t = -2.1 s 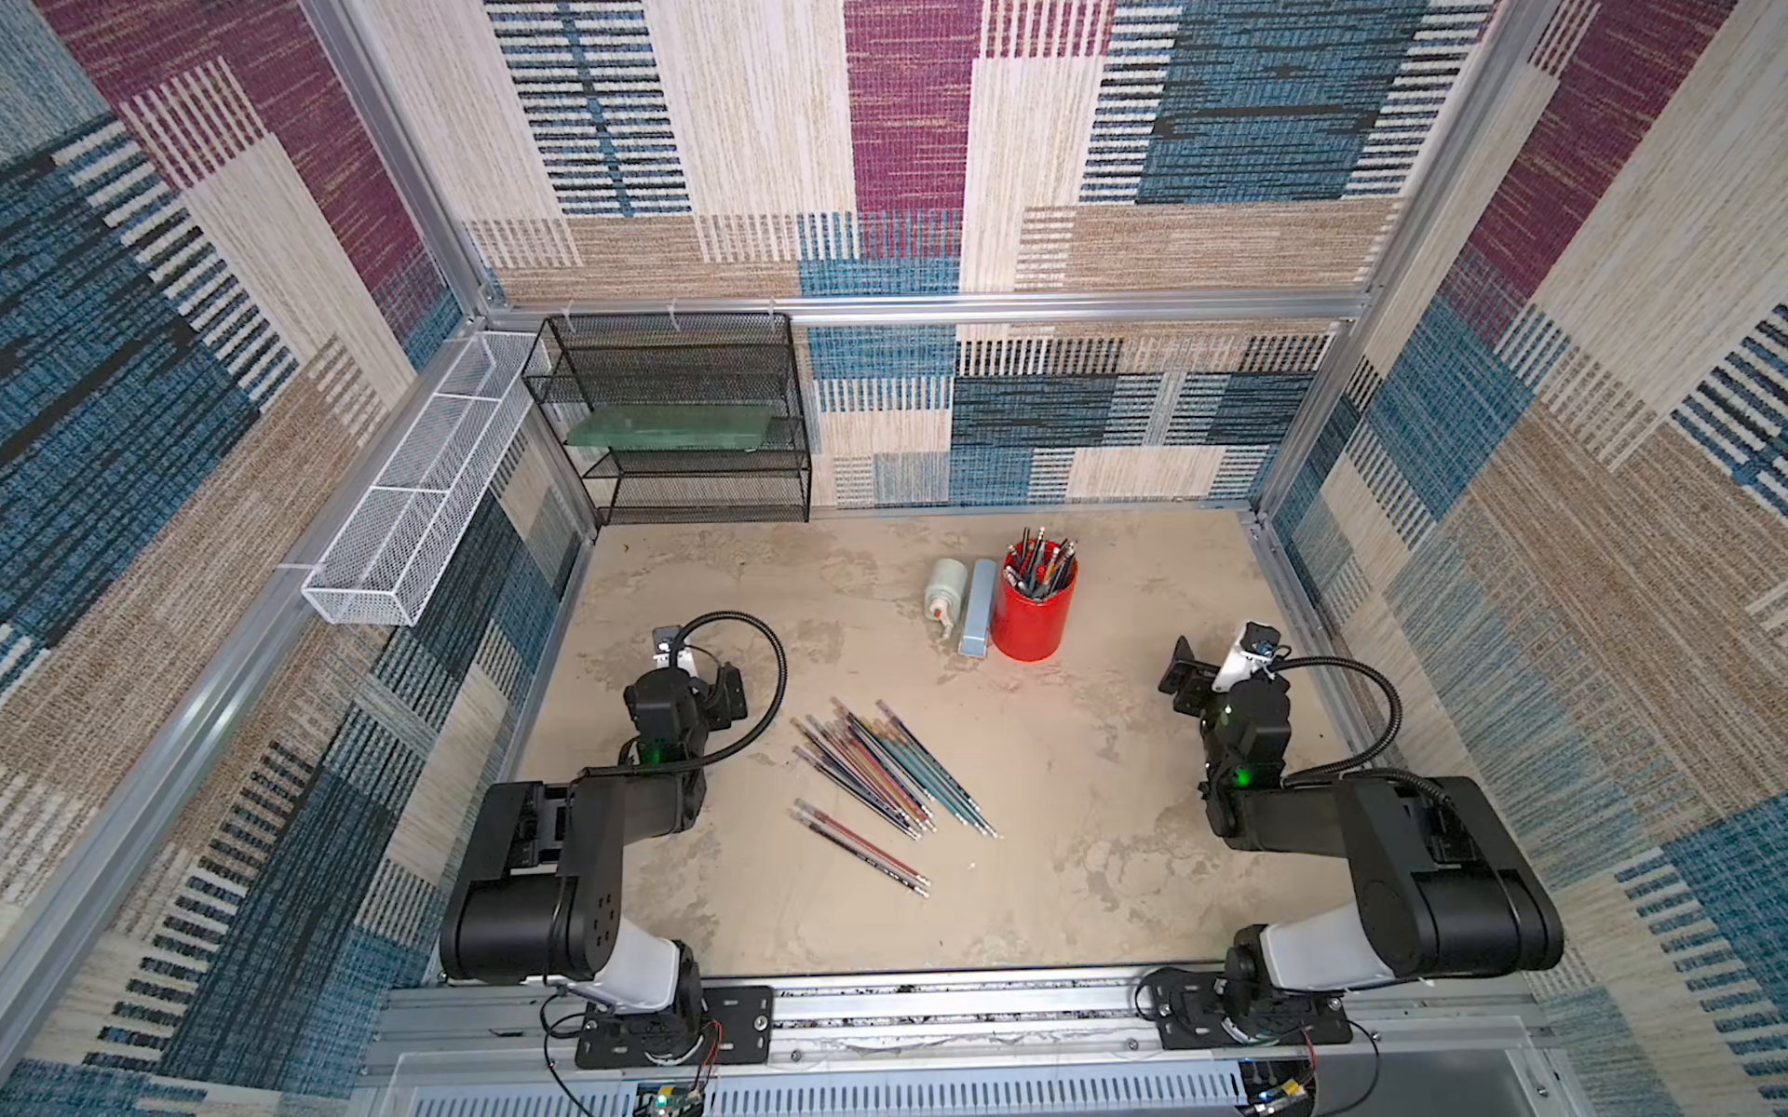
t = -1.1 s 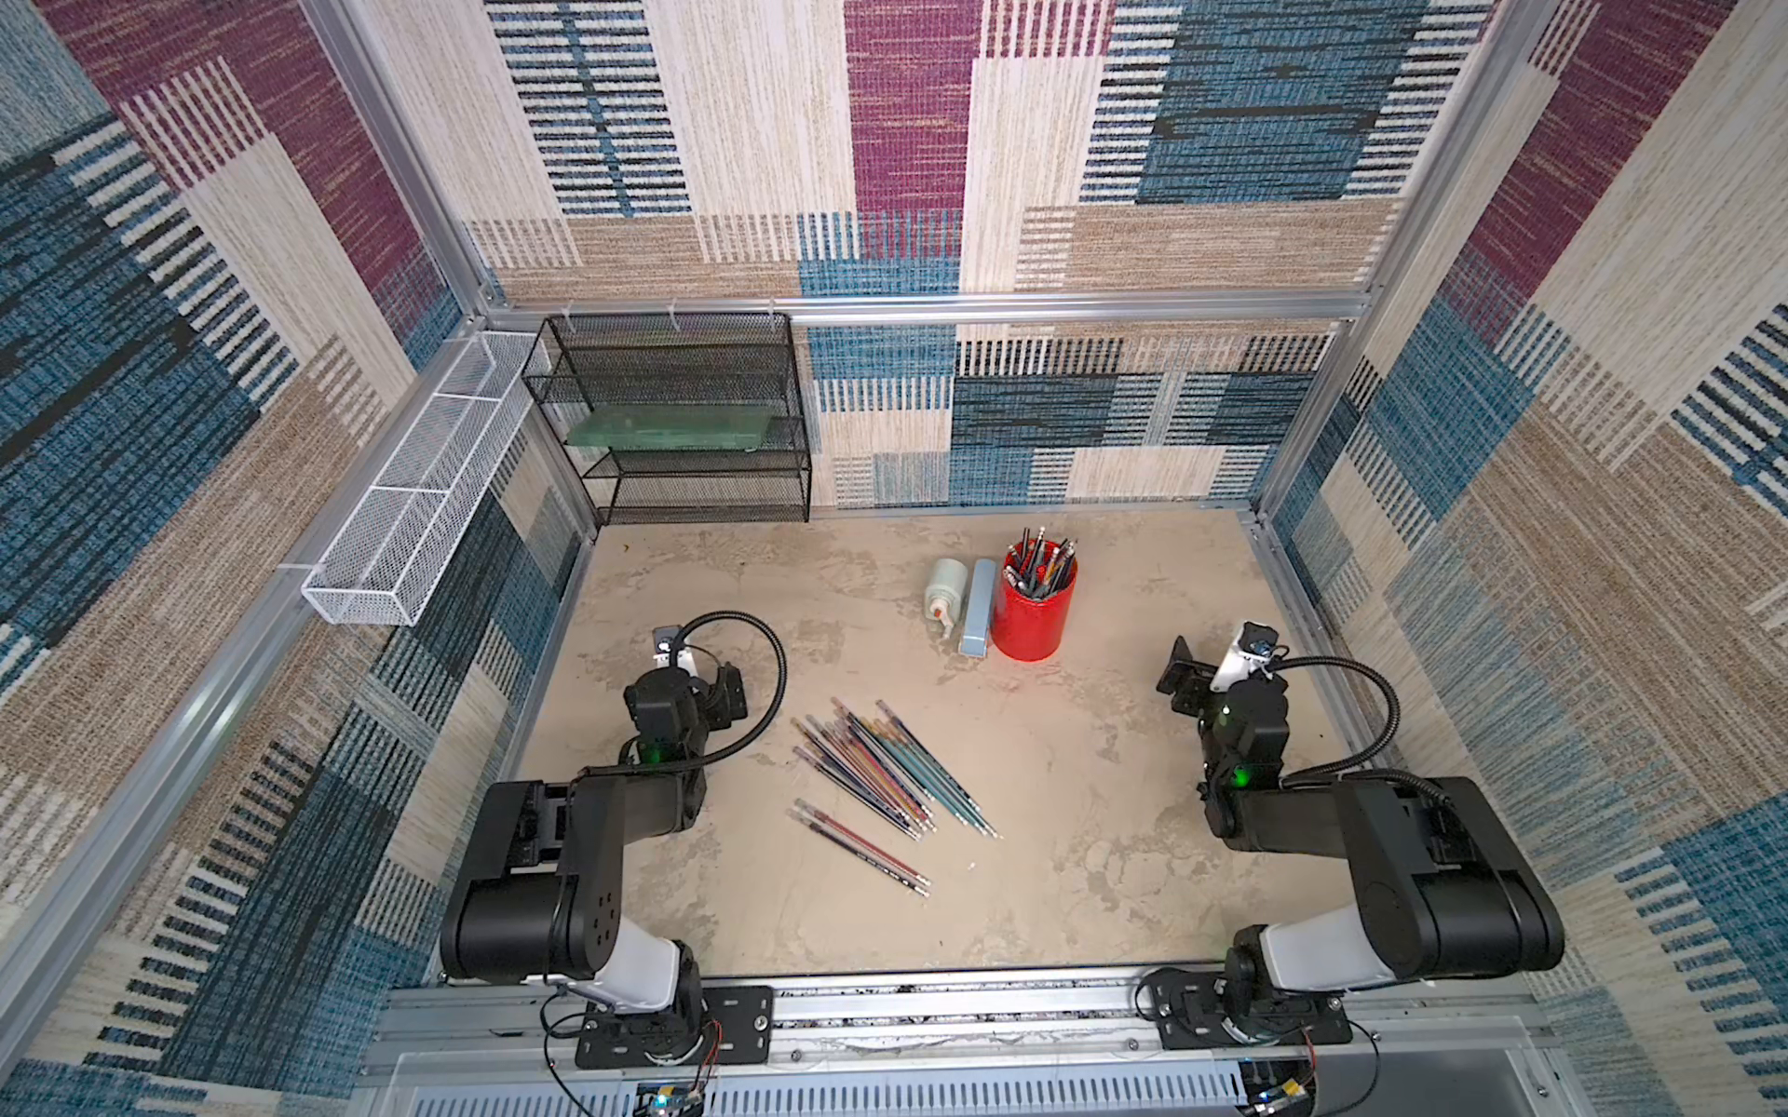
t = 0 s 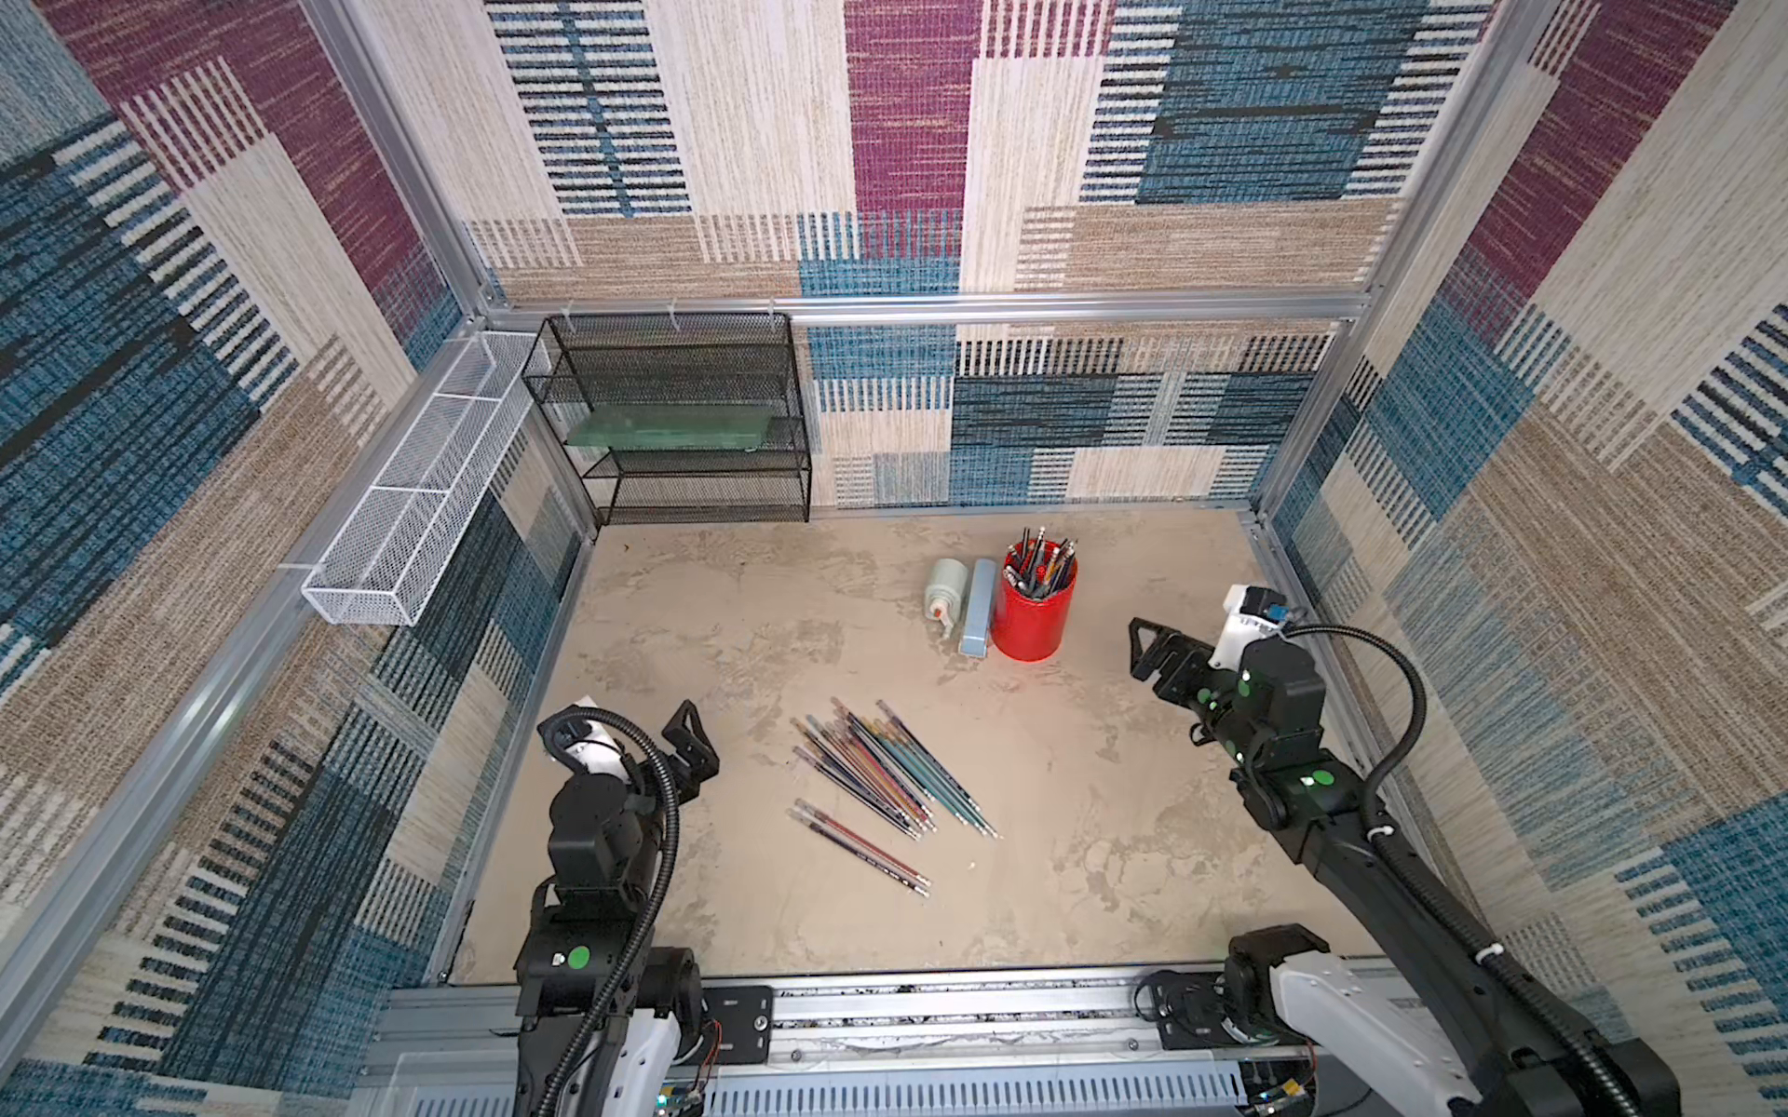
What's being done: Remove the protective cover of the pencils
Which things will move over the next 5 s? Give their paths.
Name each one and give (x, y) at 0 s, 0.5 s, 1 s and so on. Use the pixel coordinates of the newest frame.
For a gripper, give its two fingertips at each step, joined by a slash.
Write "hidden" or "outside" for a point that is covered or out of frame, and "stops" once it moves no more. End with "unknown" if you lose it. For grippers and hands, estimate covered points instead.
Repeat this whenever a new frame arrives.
black pencil: (858, 855) (858, 855) (858, 855) (858, 855) (858, 855) (858, 855) (848, 853) (831, 854) (823, 861) stops
robot's left gripper: (621, 742)/(689, 705) (623, 798)/(686, 749) (619, 797)/(676, 750) (624, 798)/(678, 754) (629, 797)/(681, 754) (632, 795)/(683, 754) (633, 794)/(682, 755) (626, 792)/(678, 748) (645, 795)/(693, 748) (746, 812)/(765, 779) (751, 821)/(769, 793)
robot's right gripper: (1134, 622)/(1189, 643) (951, 721)/(1016, 703) (900, 814)/(938, 789) (849, 881)/(875, 858) (849, 874)/(869, 857) (852, 873)/(869, 858) (847, 869)/(856, 861) (814, 865)/(818, 861) (811, 863)/(814, 859) (809, 875)/(813, 870) (801, 854)/(804, 850)

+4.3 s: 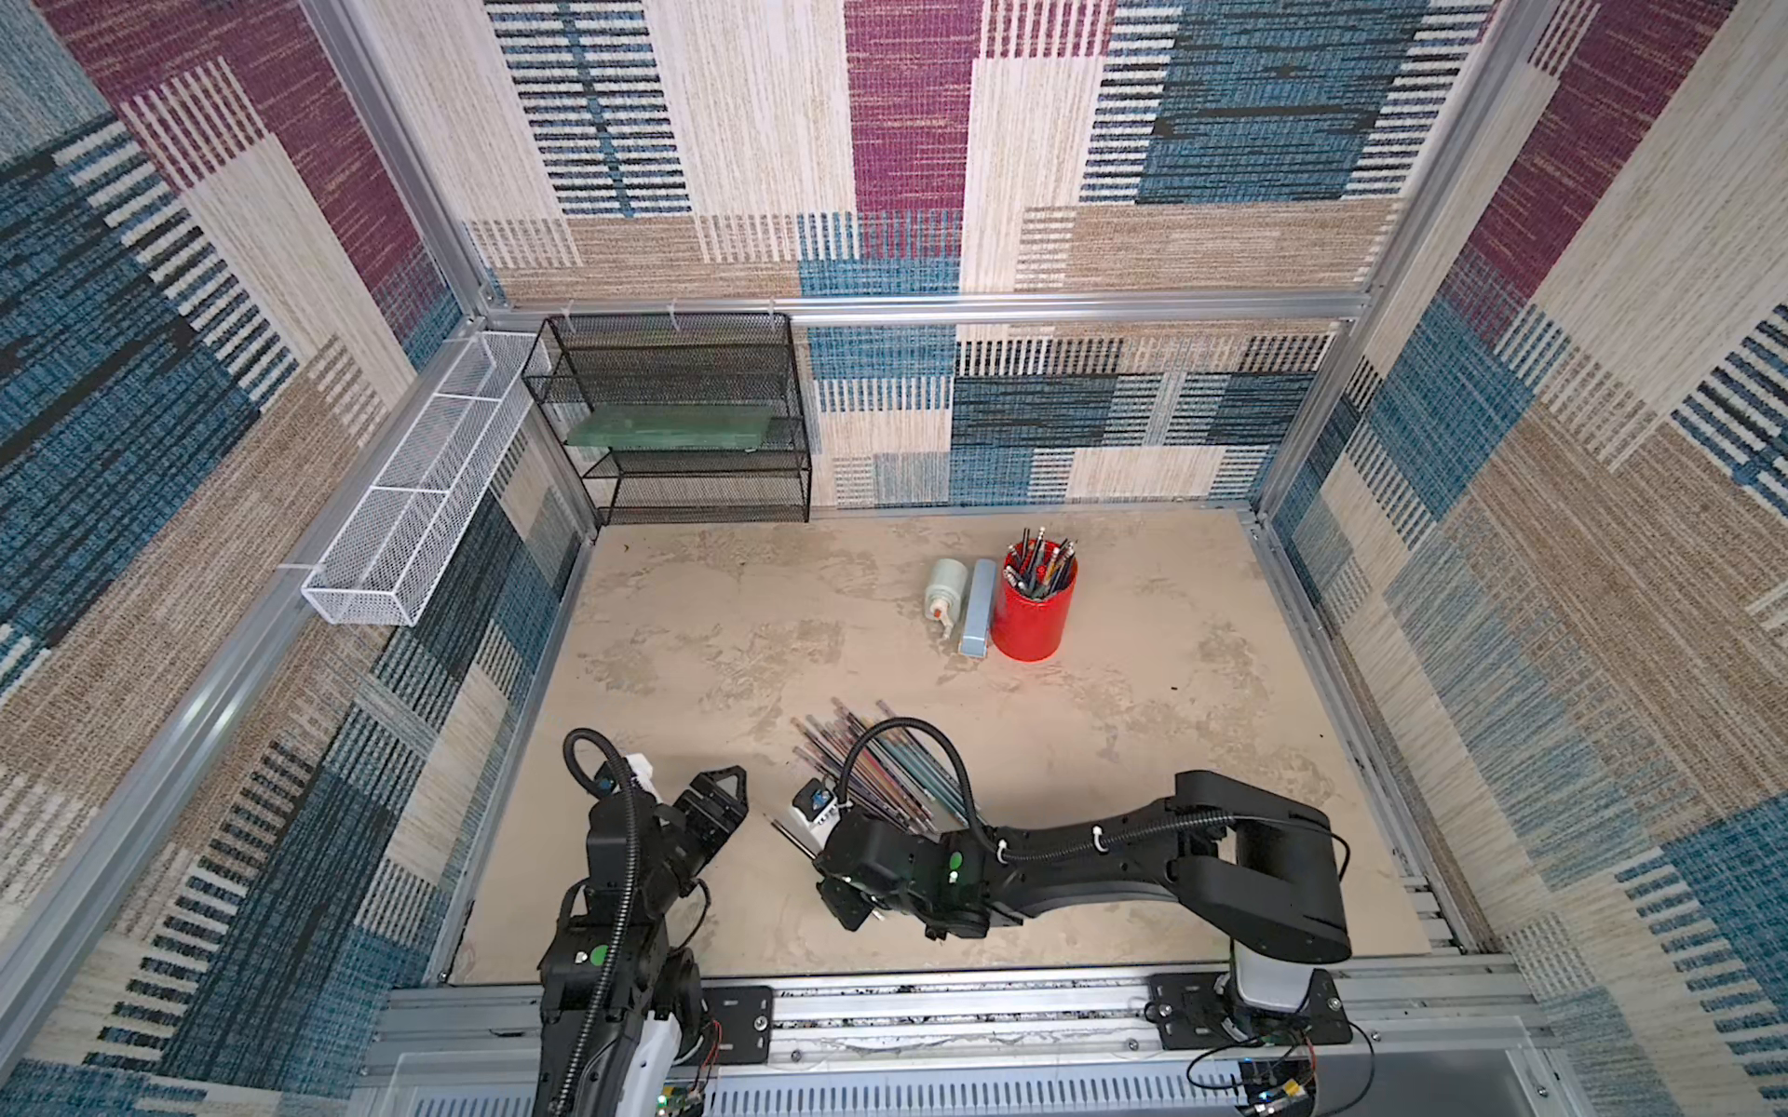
robot's left gripper: (712, 810)/(741, 772) (750, 814)/(769, 783) (752, 817)/(764, 802) (745, 807)/(756, 796) (750, 805)/(753, 801) (750, 799)/(753, 796) (747, 796)/(750, 793) (724, 797)/(728, 793) (708, 795)/(712, 790) (704, 775)/(708, 770) (703, 767)/(708, 763)

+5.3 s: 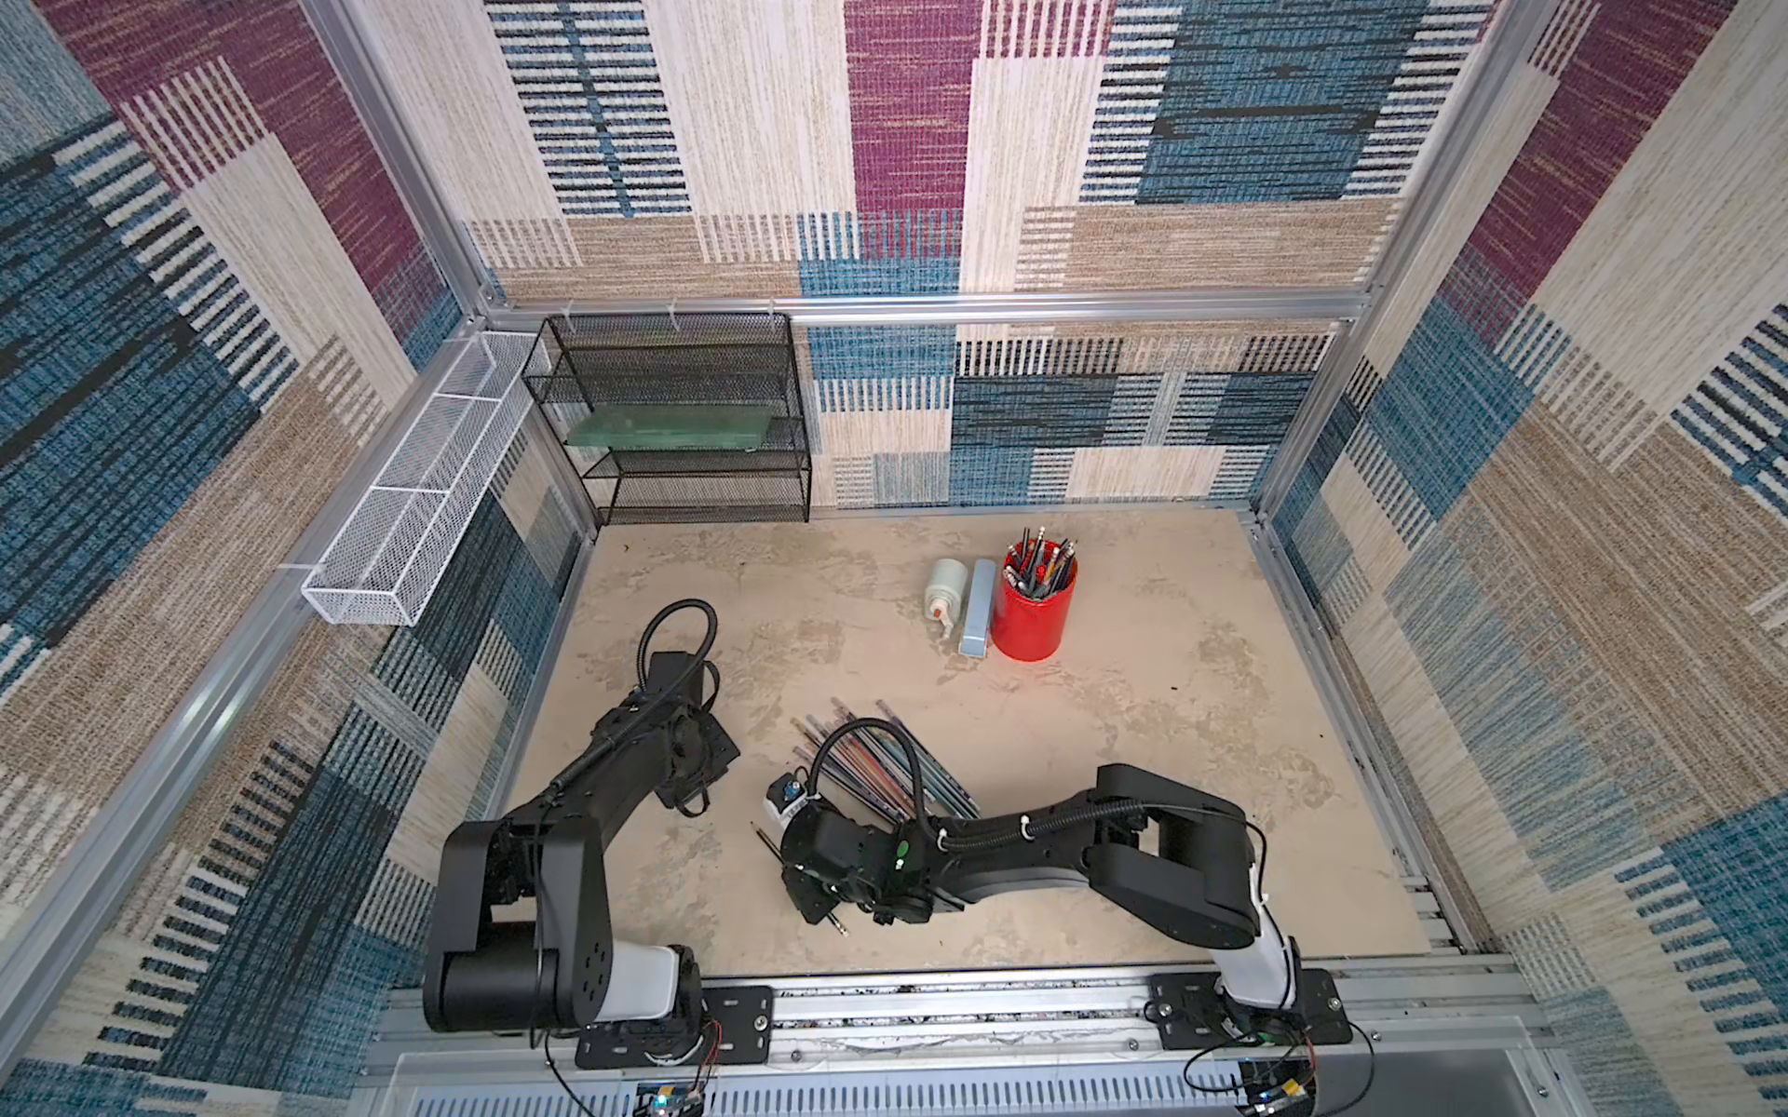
red pencil: hidden hidden (863, 849) (863, 849) (863, 849) (863, 848) (860, 846) (856, 845) (843, 832) (826, 821) (812, 820)
robot's left gripper: (706, 773)/(711, 769) (708, 776)/(713, 773) (708, 777)/(717, 770) (708, 778)/(721, 769) (702, 780)/(720, 767) (677, 793)/(712, 764) (702, 776)/(731, 744) (702, 761)/(735, 727) (725, 758)/(751, 729) (740, 765)/(762, 736) (750, 762)/(767, 738)
robot's right gripper: (786, 870)/(798, 860) (782, 865)/(796, 852) (820, 824)/(840, 809) (857, 841)/(878, 825) (854, 857)/(872, 842) (856, 856)/(863, 849) (854, 862)/(862, 854) (854, 859)/(858, 856) (836, 836)/(841, 833) (814, 817)/(818, 814) (803, 816)/(808, 813)

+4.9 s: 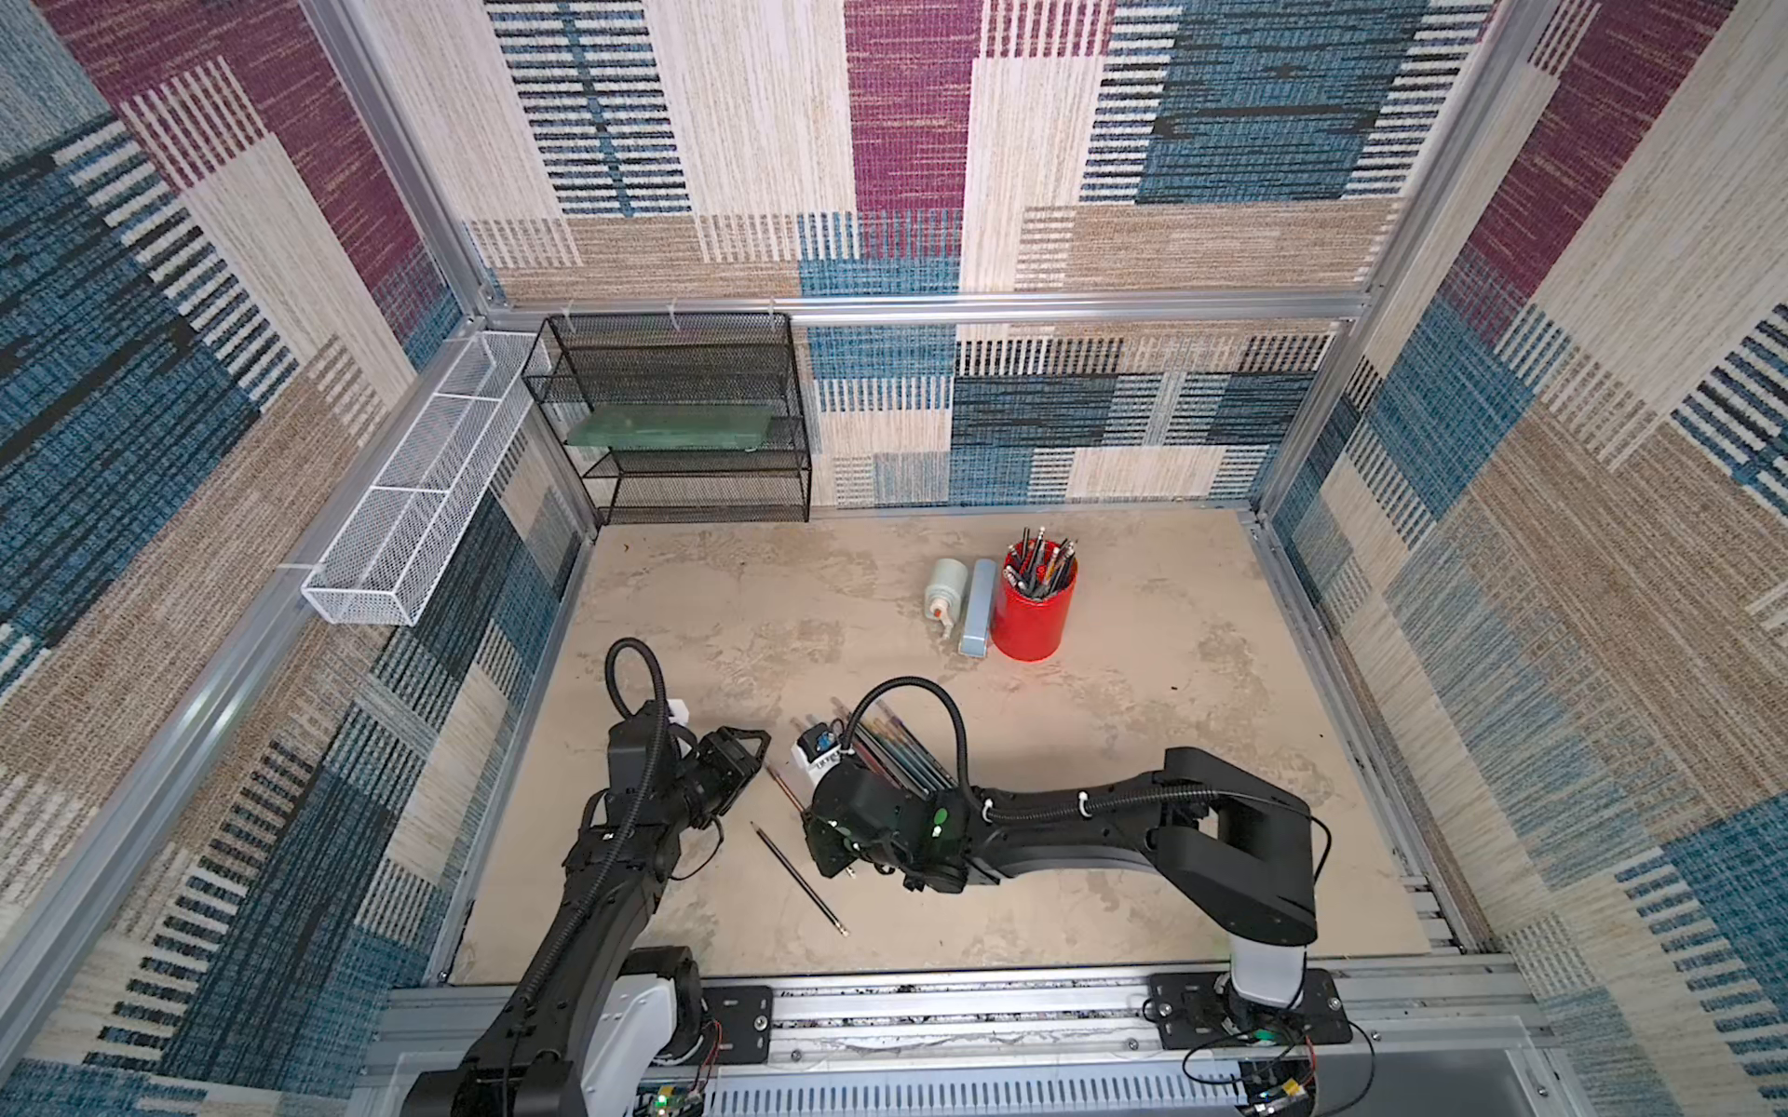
red pencil: (813, 821) (808, 817) (805, 816) (807, 818) (814, 834) (816, 853) (809, 864) stops
robot's left gripper: (749, 760)/(766, 737) (758, 755)/(767, 743) (763, 744)/(765, 742) (763, 746)/(766, 743) (755, 743)/(758, 739) (747, 751)/(750, 747) (750, 757)/(753, 753) (747, 760)/(750, 756) (744, 765)/(747, 761) stops
robot's right gripper: (804, 817)/(808, 814) (796, 809)/(800, 806) (786, 798)/(790, 795) (789, 803)/(793, 800) (808, 837)/(812, 833) (808, 853)/(812, 850) (798, 863)/(802, 860) (799, 866)/(803, 863) (795, 870)/(807, 861) (794, 858)/(807, 849) (832, 813)/(848, 804)

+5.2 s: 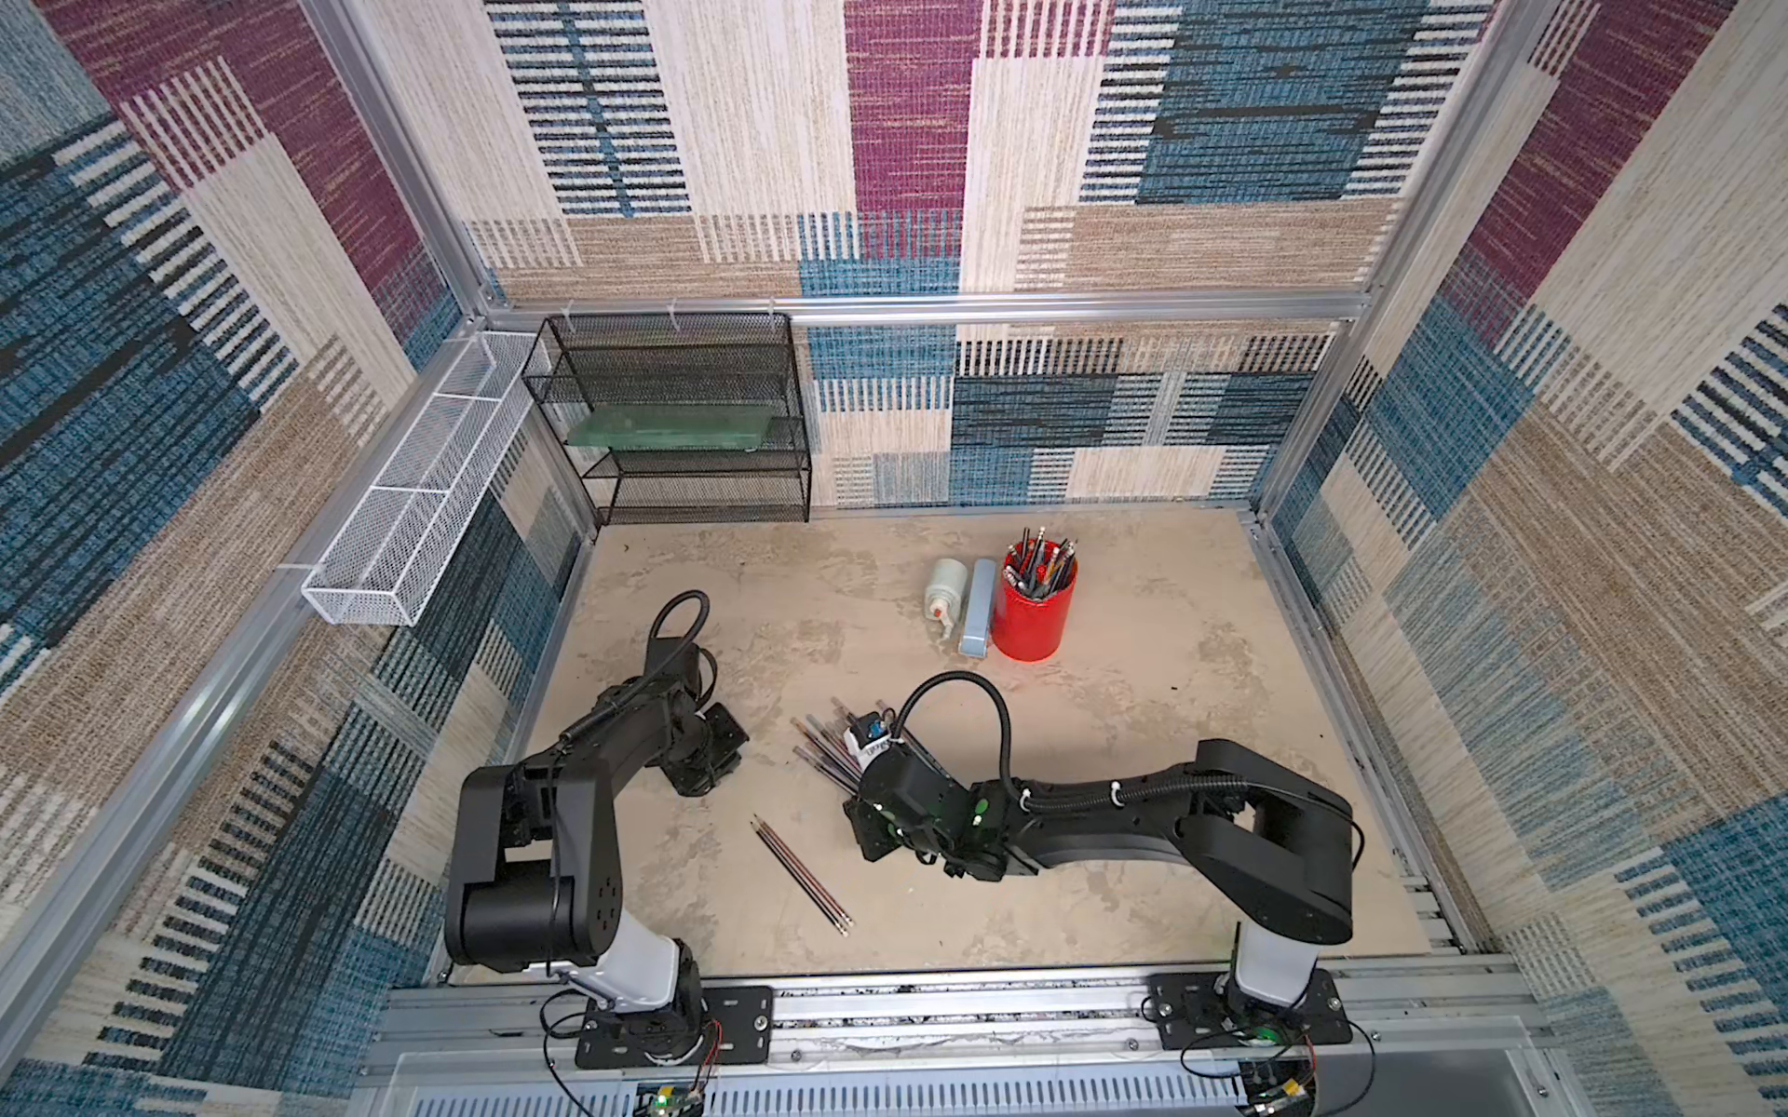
robot's left gripper: (731, 768)/(735, 764) (726, 772)/(730, 768) (725, 773)/(731, 767) (723, 771)/(731, 764) (725, 768)/(729, 765) (725, 766)/(728, 762) (721, 765)/(727, 760) (710, 759)/(735, 729) (716, 753)/(743, 718) stops
robot's right gripper: (845, 807)/(861, 798) (848, 803)/(864, 794) (851, 803)/(867, 794) (849, 803)/(864, 795) (847, 806)/(861, 798) (850, 805)/(864, 797) (849, 806)/(864, 797) (843, 810)/(856, 801) (836, 803)/(843, 799) (829, 808)/(833, 805) (819, 796)/(824, 793)

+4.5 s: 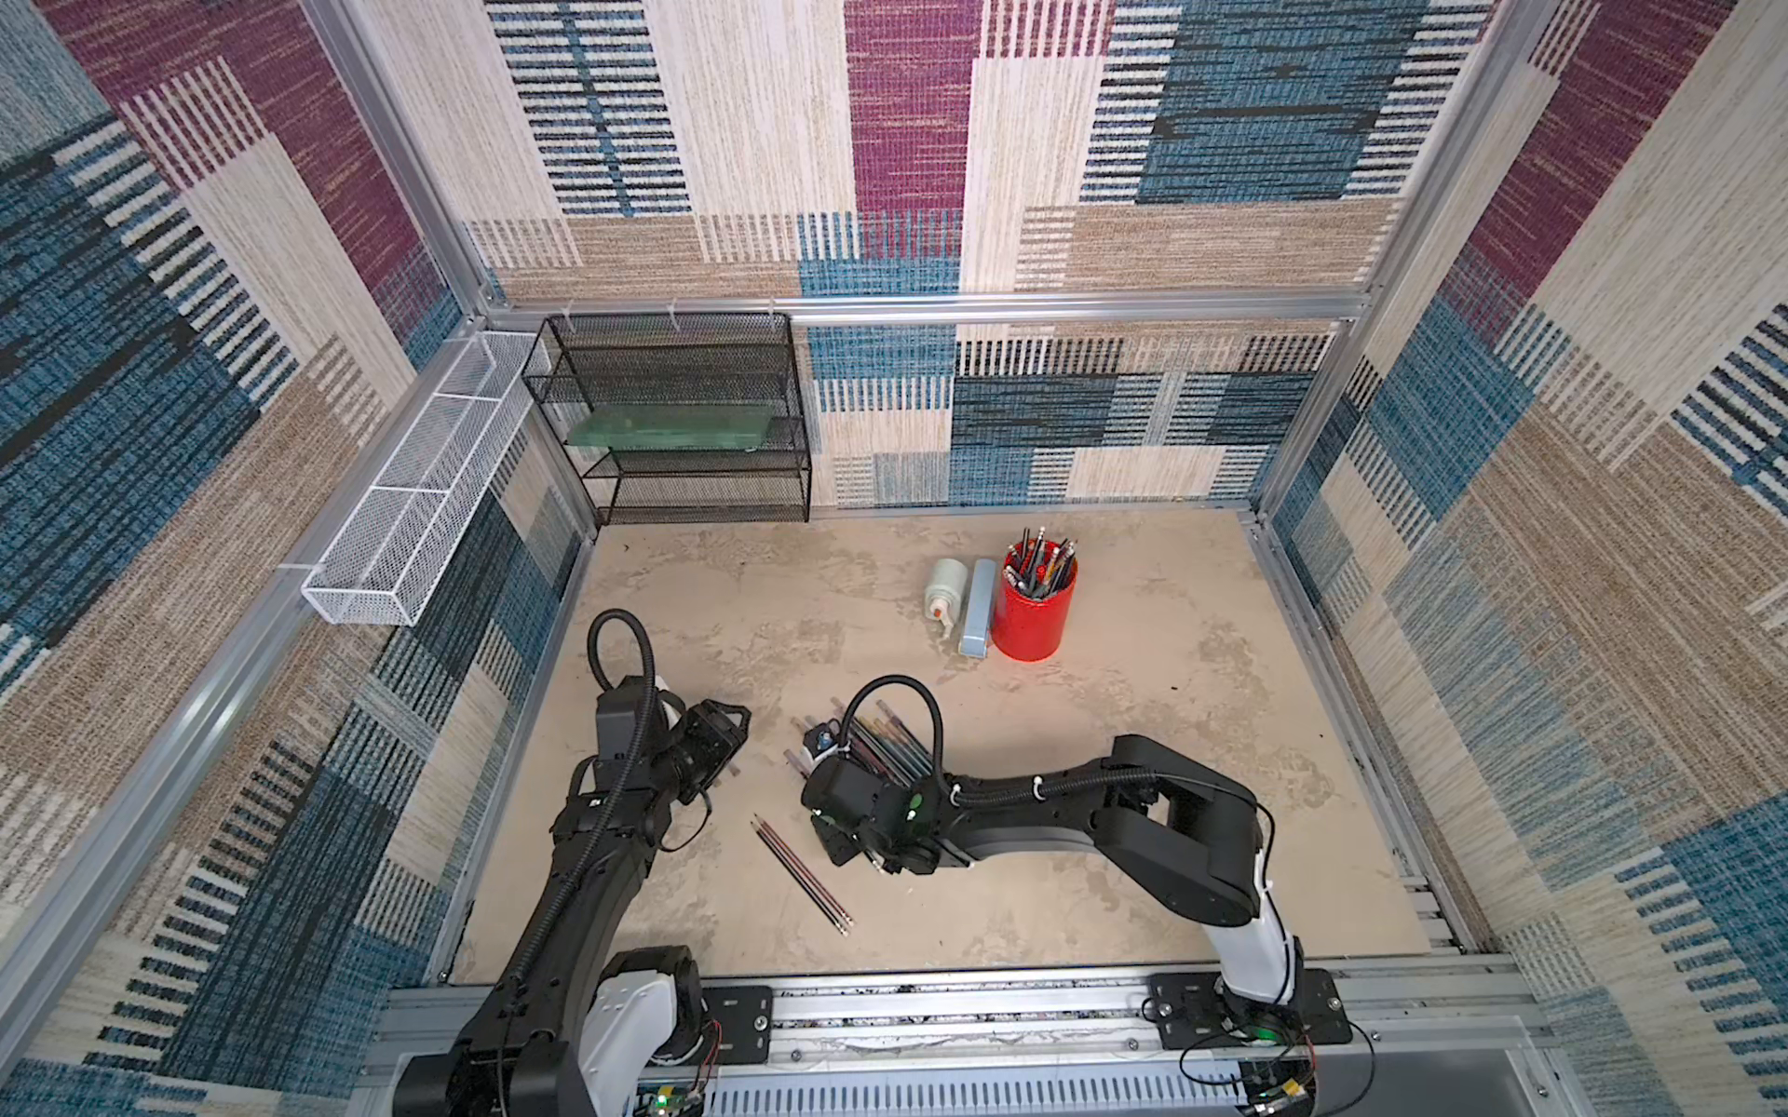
dark blue pencil: (835, 799) (826, 792) (820, 787) (814, 785) (809, 787) (799, 787) (799, 787) (803, 796) (812, 799) (825, 790) (832, 782)
robot's left gripper: (726, 739)/(746, 712) (741, 741)/(757, 717) (747, 740)/(763, 714) (750, 735)/(765, 712) (753, 728)/(763, 712) (759, 724)/(763, 719) (761, 724)/(763, 720) (763, 733)/(765, 729) (754, 728)/(757, 723) stops
robot's right gripper: (829, 808)/(833, 805) (819, 796)/(824, 793) (804, 781)/(809, 778) (800, 779)/(805, 776) (793, 777)/(798, 774) (781, 774)/(786, 771) (781, 775)/(786, 773) (785, 786)/(789, 783) (790, 801)/(792, 800) (800, 798)/(810, 792) (813, 778)/(828, 769)

